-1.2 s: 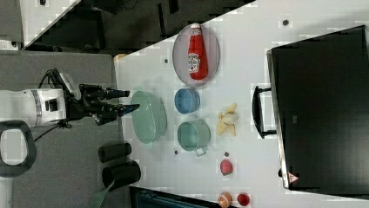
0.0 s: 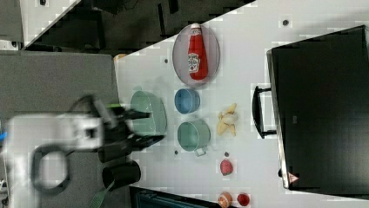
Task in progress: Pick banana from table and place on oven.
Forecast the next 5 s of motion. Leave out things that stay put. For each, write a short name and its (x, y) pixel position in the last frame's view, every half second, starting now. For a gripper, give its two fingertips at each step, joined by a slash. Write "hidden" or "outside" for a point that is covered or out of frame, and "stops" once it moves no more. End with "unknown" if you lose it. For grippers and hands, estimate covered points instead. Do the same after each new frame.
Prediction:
peeled plush banana: (228, 120) (228, 120) (228, 120) (228, 120) (229, 122) (223, 122) (201, 120) (173, 118) (165, 117) (265, 126) (297, 130)
black robot gripper: (150, 115)/(165, 137) (182, 113)/(195, 132) (205, 111)/(218, 130) (215, 111)/(229, 129) (224, 120)/(233, 129) (218, 120)/(226, 128) (195, 119)/(203, 127) (165, 118)/(174, 127) (156, 119)/(167, 130) (259, 132)/(272, 149) (275, 126)/(292, 145)

